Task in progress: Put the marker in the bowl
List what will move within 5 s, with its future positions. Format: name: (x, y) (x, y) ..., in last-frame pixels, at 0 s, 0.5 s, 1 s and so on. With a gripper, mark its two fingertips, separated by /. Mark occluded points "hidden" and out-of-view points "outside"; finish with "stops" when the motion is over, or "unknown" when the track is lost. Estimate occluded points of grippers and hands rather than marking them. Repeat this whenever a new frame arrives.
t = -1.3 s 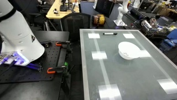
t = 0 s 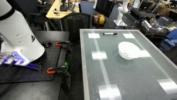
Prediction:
white marker with black cap: (110, 34) (110, 34) (110, 34) (110, 34) (110, 34) (110, 34) (110, 34) (110, 34) (110, 33) (110, 32) (112, 30)
gripper: outside outside (107, 11)/(105, 7) (108, 20)/(106, 15) (108, 20)/(106, 15) (111, 27)/(109, 22) (113, 32)/(111, 27) (114, 34)/(112, 29) (113, 34)/(112, 32) (113, 33)/(113, 32) (115, 31)/(115, 30)

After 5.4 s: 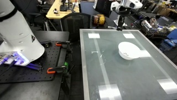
white marker with black cap: (115, 28) (116, 30) (118, 31) (120, 32) (120, 33) (123, 36) (130, 40) (134, 46) (132, 51) (131, 54) (130, 54)
gripper: (118, 30)/(118, 29) (119, 32)/(120, 31) (121, 33)/(122, 32) (122, 34)/(124, 34) (122, 35)/(124, 35) (123, 36)/(126, 37) (132, 42)/(134, 42) (136, 47)/(139, 47) (135, 49)/(140, 49) (134, 47)/(147, 47) (143, 38)/(161, 38)

